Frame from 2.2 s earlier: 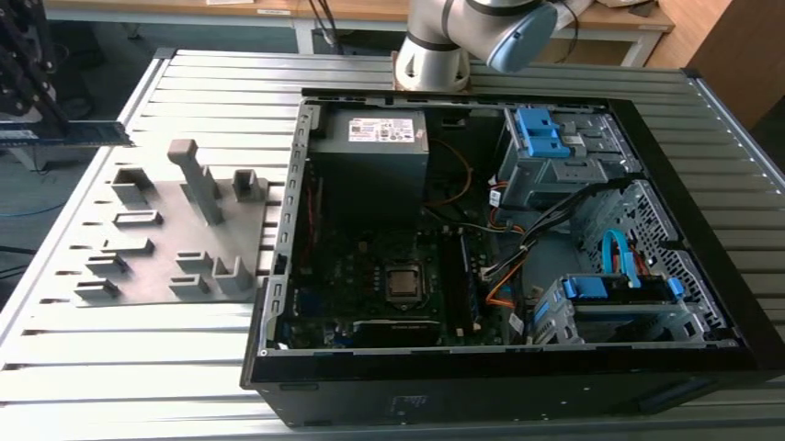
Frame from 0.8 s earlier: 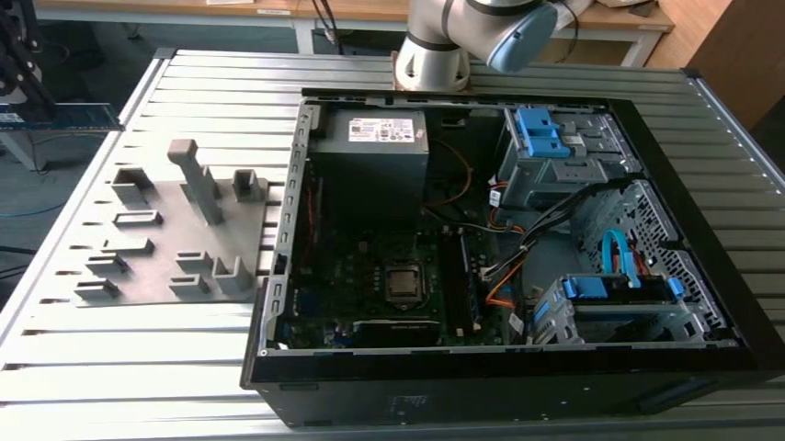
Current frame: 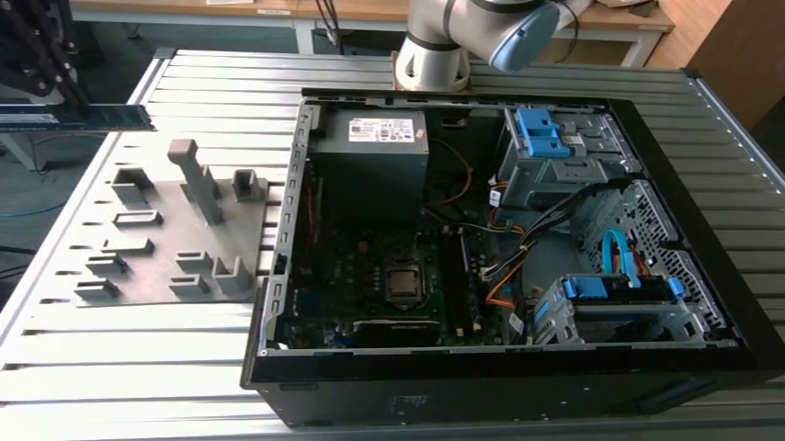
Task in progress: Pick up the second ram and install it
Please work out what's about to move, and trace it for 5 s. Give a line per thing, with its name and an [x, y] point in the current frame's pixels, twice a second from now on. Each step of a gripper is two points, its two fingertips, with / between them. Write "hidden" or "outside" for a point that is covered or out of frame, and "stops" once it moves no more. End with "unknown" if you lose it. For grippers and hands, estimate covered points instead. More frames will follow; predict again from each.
blue RAM stick: [65, 118] [92, 118] [119, 119] [147, 119] [174, 120] [202, 120] [228, 121] [250, 121] [275, 122] [302, 123] [329, 123]
gripper: [77, 115]/[75, 118] [105, 116]/[103, 119] [133, 116]/[131, 119] [160, 117]/[159, 120] [187, 118]/[186, 121] [214, 119]/[213, 121] [240, 119]/[239, 122] [266, 120]/[266, 123] [293, 120]/[292, 123] [318, 121]/[318, 124] [344, 121]/[343, 124]

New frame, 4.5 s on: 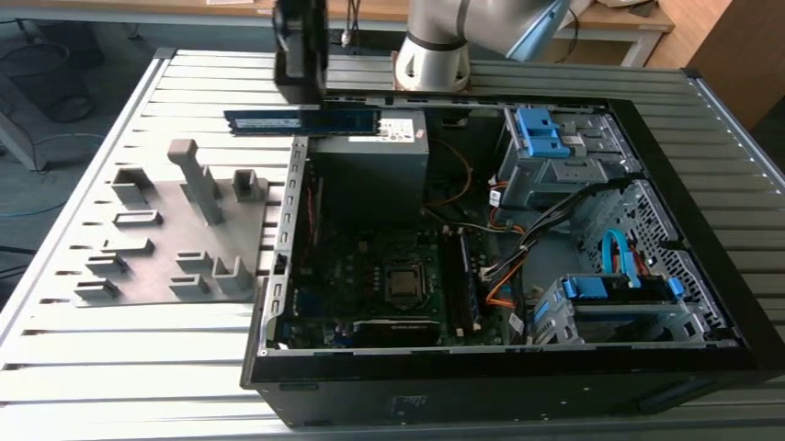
blue RAM stick: [302, 123] [329, 123] [355, 123] [382, 123] [409, 124] [430, 125] [457, 125] [483, 125] [507, 126] [525, 127] [548, 127]
gripper: [318, 121]/[318, 124] [344, 121]/[343, 124] [368, 122]/[368, 125] [393, 122]/[393, 125] [417, 123]/[418, 126] [442, 123]/[442, 126] [466, 124]/[467, 127] [490, 124]/[491, 127] [514, 124]/[515, 127] [536, 125]/[537, 128] [558, 125]/[559, 128]

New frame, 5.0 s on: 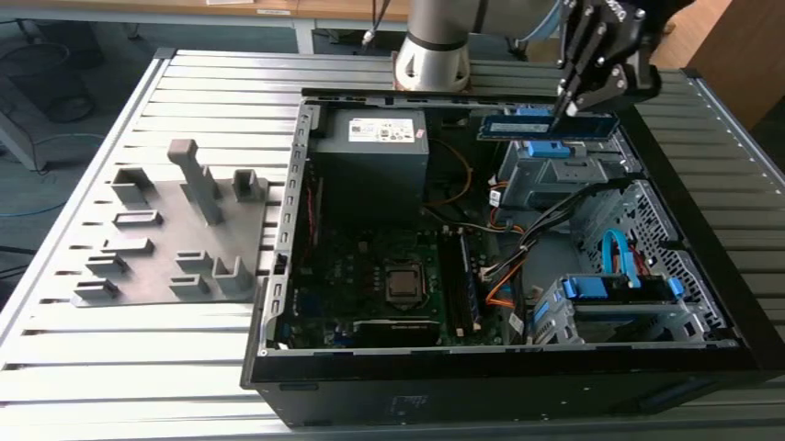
blue RAM stick: [548, 127] [567, 128] [574, 131] [563, 138] [551, 144] [540, 151] [531, 161] [522, 173] [514, 184] [507, 193] [503, 198]
gripper: [558, 125]/[559, 128] [581, 126]/[582, 129] [587, 126]/[589, 129] [581, 128]/[583, 131] [564, 134]/[565, 137] [548, 147]/[549, 150] [541, 163]/[542, 166] [530, 176]/[531, 180] [522, 184]/[523, 187] [518, 190]/[519, 193] [514, 195]/[515, 198]

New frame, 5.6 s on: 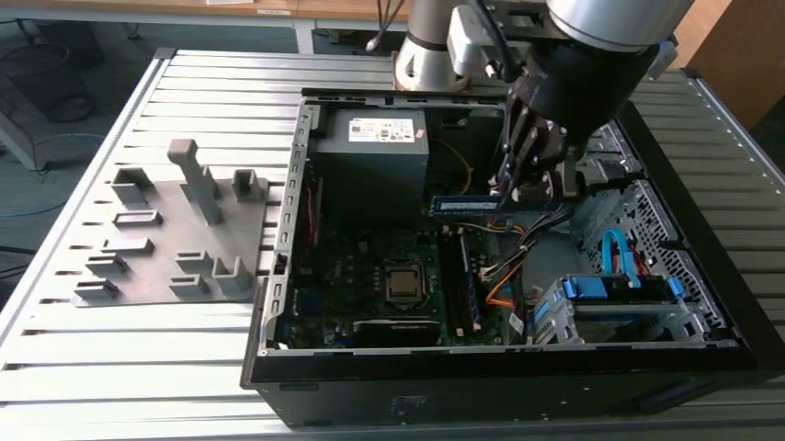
blue RAM stick: [498, 205] [487, 212] [474, 218] [459, 222] [458, 227] [456, 235] [454, 241] [452, 246] stops
gripper: [507, 203]/[508, 206] [499, 210]/[500, 213] [480, 214]/[481, 218] [468, 218]/[469, 221] [466, 224]/[467, 227] [465, 233]/[465, 236] [463, 239]/[464, 242] [462, 246]/[462, 249] stops

